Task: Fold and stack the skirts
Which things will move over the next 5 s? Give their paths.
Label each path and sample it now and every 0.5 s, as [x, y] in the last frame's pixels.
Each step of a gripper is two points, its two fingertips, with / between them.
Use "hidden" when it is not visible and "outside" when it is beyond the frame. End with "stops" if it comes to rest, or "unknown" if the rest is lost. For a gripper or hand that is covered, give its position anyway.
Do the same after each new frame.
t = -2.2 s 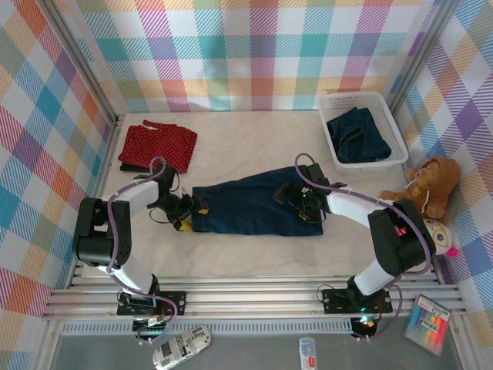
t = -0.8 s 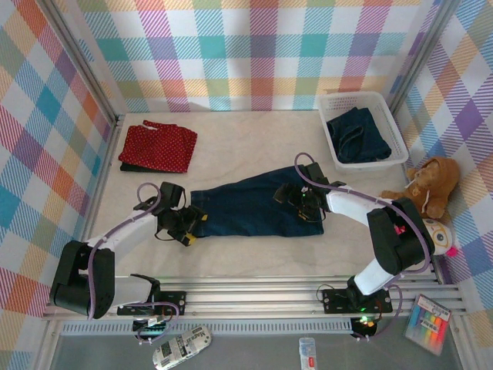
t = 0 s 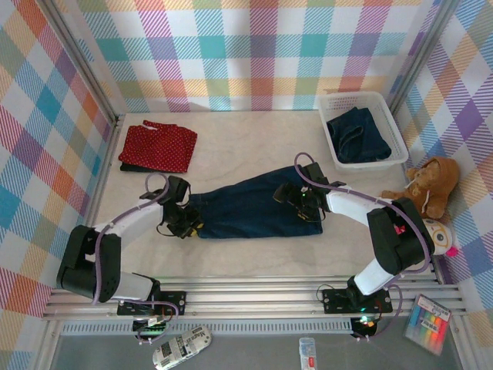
dark blue denim skirt: [262, 207] [252, 205] [245, 206] [243, 207] [242, 205] [241, 204] [246, 203] [256, 203] [264, 203] [265, 203] [260, 202]
robot's left gripper: [196, 229]/[199, 227] [189, 200]/[191, 198] [165, 222]/[186, 211] [177, 218]/[192, 207] [194, 214]/[198, 211] [186, 210]/[188, 209] [212, 185]/[215, 185] [266, 196]/[268, 196] [261, 195]/[283, 194] [245, 168]/[270, 162] [236, 185]/[260, 180]
robot's right gripper: [279, 199]/[299, 213] [276, 194]/[295, 208] [276, 206]/[294, 220] [269, 197]/[287, 211] [268, 198]/[285, 213] [284, 217]/[287, 219] [284, 221]/[284, 221] [283, 221]/[283, 221] [286, 219]/[286, 219] [291, 205]/[309, 217] [275, 210]/[294, 222]

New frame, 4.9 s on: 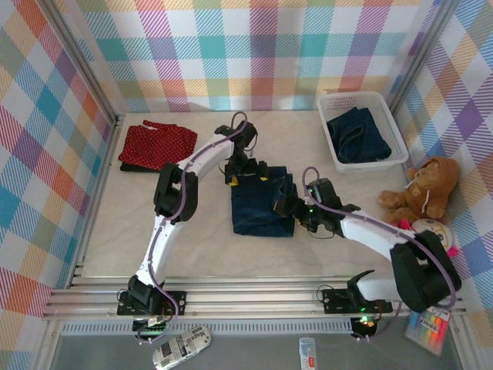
dark blue denim skirt: [263, 202] [250, 204] [238, 208] [236, 210] [233, 212] [230, 214] [234, 208] stops
robot's left gripper: [238, 184]/[262, 180] [217, 200]/[240, 191] [203, 217]/[227, 204] [201, 217]/[225, 206] [196, 207]/[219, 194] [192, 212]/[215, 199] [195, 219]/[216, 203] [188, 208]/[210, 191] [190, 211]/[211, 194] [189, 219]/[206, 207] [200, 218]/[203, 215]
robot's right gripper: [277, 209]/[296, 220] [269, 202]/[289, 213] [264, 174]/[282, 175] [252, 194]/[271, 197] [252, 192]/[254, 193] [254, 212]/[256, 212] [256, 201]/[258, 202] [264, 190]/[266, 191] [260, 205]/[264, 208] [246, 218]/[261, 222] [250, 240]/[252, 240]

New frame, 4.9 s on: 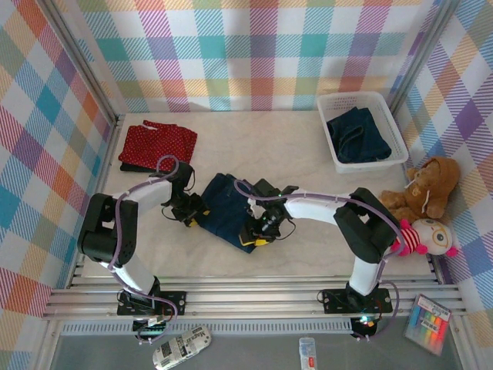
dark blue denim skirt: [235, 212] [236, 202] [243, 206] [241, 207] [243, 207] [247, 207] [234, 190] [201, 161] [188, 144] [168, 142] [158, 143]
robot's left gripper: [197, 221]/[205, 214] [197, 219]/[204, 214] [190, 202]/[211, 192] [210, 209]/[231, 204] [223, 209]/[231, 207] [227, 208]/[230, 208] [214, 187]/[217, 187] [186, 148]/[189, 149] [173, 129]/[176, 130] [158, 124]/[161, 125] [117, 142]/[143, 142]
robot's right gripper: [244, 243]/[254, 243] [269, 223]/[269, 223] [260, 208]/[261, 208] [268, 224]/[268, 224] [268, 224]/[268, 224] [262, 212]/[275, 217] [282, 180]/[305, 191] [286, 178]/[310, 189] [286, 178]/[310, 190] [286, 178]/[309, 191] [297, 178]/[322, 190]

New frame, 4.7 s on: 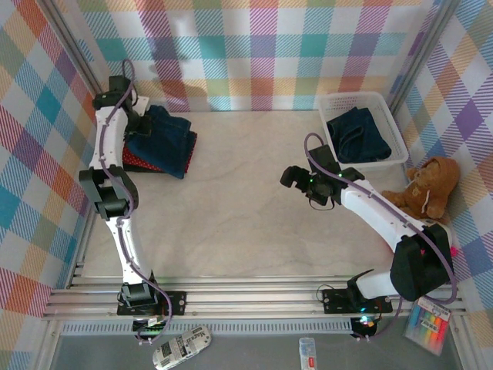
buttoned denim skirt: [357, 138] [357, 138] [357, 138] [357, 138] [357, 137] [354, 129] [331, 134] [285, 167] [247, 195] stops
robot's left gripper: [142, 132]/[145, 133] [107, 145]/[134, 138] [124, 165]/[142, 144] [123, 173]/[141, 151] [126, 177]/[143, 156] [129, 176]/[146, 154] [140, 177]/[157, 156] [146, 173]/[163, 153] [170, 167]/[190, 151] [189, 174]/[211, 160] [191, 188]/[213, 174]
robot's right gripper: [287, 180]/[310, 193] [322, 163]/[348, 175] [347, 139]/[372, 147] [343, 142]/[367, 149] [356, 143]/[356, 143] [363, 108]/[364, 108] [320, 89]/[321, 89] [261, 89]/[262, 89] [295, 164]/[314, 174] [308, 180]/[326, 194] [285, 205]/[306, 215]

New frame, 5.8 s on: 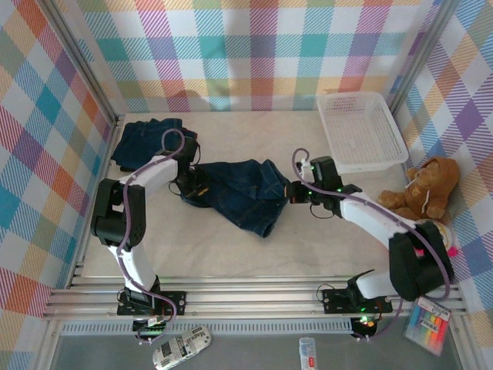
buttoned denim skirt: [241, 193] [251, 180] [260, 177] [262, 177] [262, 177] [263, 171] [268, 172] [272, 172] [273, 174] stops
robot's left gripper: [205, 190]/[205, 190] [219, 155]/[219, 155] [212, 172]/[237, 164] [186, 184]/[209, 169] [192, 186]/[213, 171] [201, 193]/[213, 185] [206, 191]/[216, 187] [212, 185]/[222, 181] [213, 184]/[223, 180] [212, 184]/[222, 179] [216, 185]/[225, 180]
robot's right gripper: [287, 191]/[287, 191] [312, 174]/[312, 174] [312, 181]/[329, 197] [285, 209]/[300, 229] [280, 215]/[291, 228] [304, 193]/[304, 193] [323, 189]/[323, 190] [320, 171]/[322, 173] [314, 179]/[327, 186] [308, 200]/[321, 206] [302, 209]/[315, 216]

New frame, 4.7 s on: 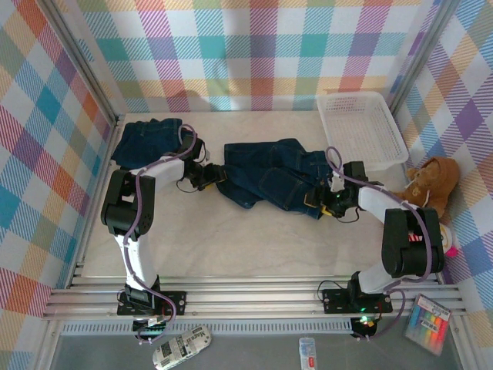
buttoned denim skirt: [273, 176] [274, 176] [274, 169] [268, 147] [260, 118] [251, 138] [251, 154] [252, 165] [250, 173] [241, 179] [234, 185]
robot's left gripper: [213, 184]/[223, 179] [218, 181]/[226, 176] [217, 171]/[217, 171] [173, 113]/[173, 113] [186, 78]/[187, 78] [180, 129]/[184, 129] [162, 213]/[183, 196] [213, 186]/[233, 172] [205, 205]/[226, 191] [194, 216]/[216, 204] [175, 223]/[196, 205]
robot's right gripper: [306, 202]/[320, 209] [300, 209]/[313, 216] [306, 203]/[307, 203] [335, 129]/[335, 129] [329, 86]/[329, 86] [321, 122]/[321, 122] [311, 170]/[323, 182] [291, 179]/[307, 194] [293, 180]/[311, 195] [302, 182]/[309, 187] [294, 205]/[309, 220]

